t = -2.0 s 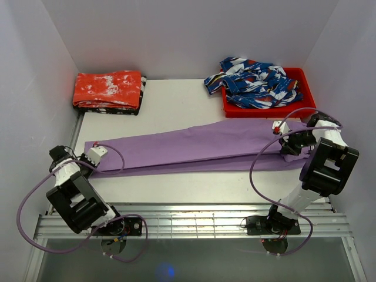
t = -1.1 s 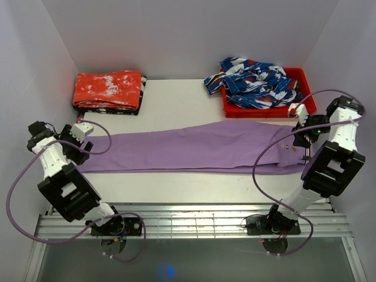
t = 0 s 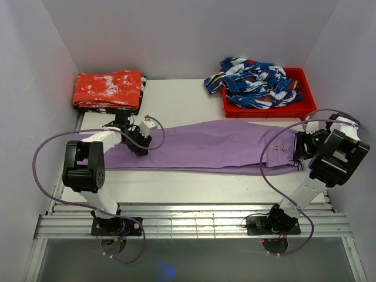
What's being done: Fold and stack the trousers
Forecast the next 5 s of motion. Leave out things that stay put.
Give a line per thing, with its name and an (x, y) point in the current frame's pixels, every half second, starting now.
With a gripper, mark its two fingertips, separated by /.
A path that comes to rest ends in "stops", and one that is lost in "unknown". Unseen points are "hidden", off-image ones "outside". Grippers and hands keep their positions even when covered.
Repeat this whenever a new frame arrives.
robot's left gripper: (143, 148)/(148, 154) (141, 148)/(147, 154) (140, 148)/(146, 154) (140, 148)/(146, 154) (144, 138)/(153, 146) (98, 141)/(113, 139) (81, 153)/(95, 147) (80, 162)/(92, 157) (92, 160)/(98, 158) (89, 154)/(89, 154) (73, 133)/(73, 133)
robot's right gripper: (294, 159)/(304, 158) (288, 164)/(296, 165) (300, 155)/(300, 155) (299, 170)/(301, 170) (291, 143)/(301, 139) (262, 152)/(270, 150) (279, 153)/(290, 151) (282, 154)/(293, 152) (283, 155)/(295, 153) (276, 155)/(288, 153) (268, 145)/(280, 142)

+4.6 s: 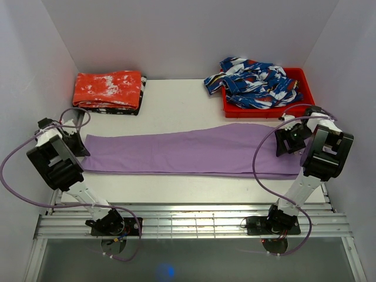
purple trousers: (210, 153) (209, 152) (210, 151) (217, 151) (219, 151) stops
robot's left gripper: (89, 154)/(89, 154) (73, 133)/(73, 133) (143, 126)/(143, 126) (182, 139)/(182, 139) (189, 146)/(189, 146) (198, 147)/(198, 147) (197, 148)/(211, 146) (160, 120)/(174, 119) (117, 151)/(124, 147) (138, 157)/(142, 152) (138, 154)/(140, 147)
robot's right gripper: (276, 155)/(288, 153) (268, 145)/(280, 142) (284, 146)/(297, 145) (286, 151)/(301, 151) (285, 153)/(300, 153) (283, 154)/(298, 155) stops

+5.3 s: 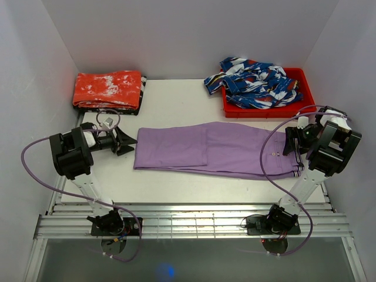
purple trousers: (221, 151) (221, 151) (221, 151) (217, 151) (192, 149) (179, 143) (190, 145) (196, 146) (202, 149) (206, 149) (207, 148)
robot's left gripper: (134, 149)/(137, 142) (141, 143)/(144, 139) (138, 151)/(140, 144) (138, 152)/(138, 151) (112, 144)/(112, 144) (118, 118)/(118, 118) (160, 120)/(160, 120) (190, 132)/(190, 132) (223, 146)/(223, 146) (237, 140)/(237, 140) (242, 148)/(242, 148)
robot's right gripper: (283, 154)/(297, 154) (283, 152)/(296, 152) (283, 152)/(296, 152) (283, 152)/(295, 152) (264, 148)/(274, 148) (266, 142)/(276, 145) (251, 150)/(258, 157) (246, 155)/(247, 155) stops

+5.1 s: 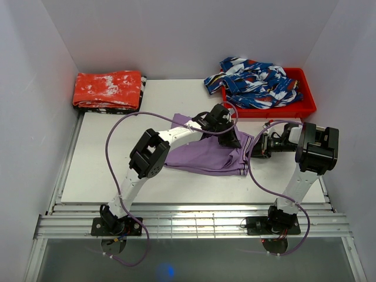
robot's left gripper: (241, 148)/(241, 148) (247, 146)/(247, 146) (243, 147)/(250, 145) (196, 123)/(208, 119) (162, 143)/(172, 139) (153, 145)/(162, 139) (132, 144)/(140, 135) (123, 142)/(133, 134) (137, 157)/(145, 147) (161, 150)/(168, 138) (171, 144)/(173, 136)
robot's right gripper: (246, 155)/(246, 155) (246, 155)/(246, 155) (247, 155)/(248, 155) (266, 134)/(270, 134) (235, 160)/(238, 160) (235, 161)/(239, 158) (182, 159)/(185, 147) (171, 171)/(173, 160) (171, 160)/(171, 159) (166, 146)/(166, 146) (164, 143)/(164, 143)

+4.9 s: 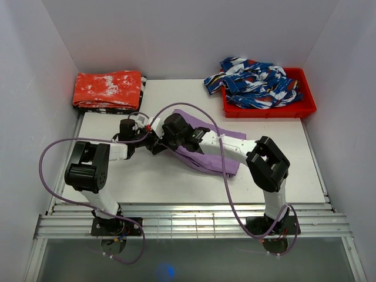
purple trousers: (204, 144) (204, 143) (203, 139) (184, 122) (166, 98) (146, 82) (140, 75) (132, 72) (122, 75) (112, 83) (106, 86)
robot's left gripper: (169, 146)/(173, 135) (173, 143)/(174, 135) (175, 138)/(175, 138) (164, 108)/(164, 108) (146, 77)/(146, 77) (132, 62)/(132, 62) (127, 49)/(127, 49) (111, 50)/(111, 50) (89, 70)/(89, 70) (77, 90)/(77, 90) (73, 101)/(78, 98)
robot's right gripper: (164, 143)/(164, 143) (164, 141)/(165, 141) (168, 143)/(173, 135) (201, 130)/(212, 118) (201, 132)/(212, 119) (200, 132)/(212, 118) (200, 134)/(211, 120) (200, 134)/(211, 120) (200, 137)/(211, 123) stops

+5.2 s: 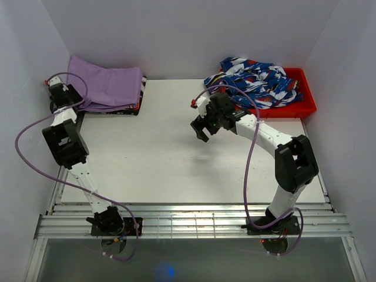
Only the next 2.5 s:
robot's left gripper: (69, 105)/(80, 99) (61, 68)/(76, 66) (70, 73)/(83, 71) (76, 80)/(90, 78) (62, 50)/(82, 51) (132, 125)/(147, 126)
robot's right gripper: (198, 137)/(208, 124) (175, 111)/(185, 98) (148, 105)/(157, 97) (151, 115)/(161, 105) (189, 90)/(203, 77) (243, 132)/(258, 125)

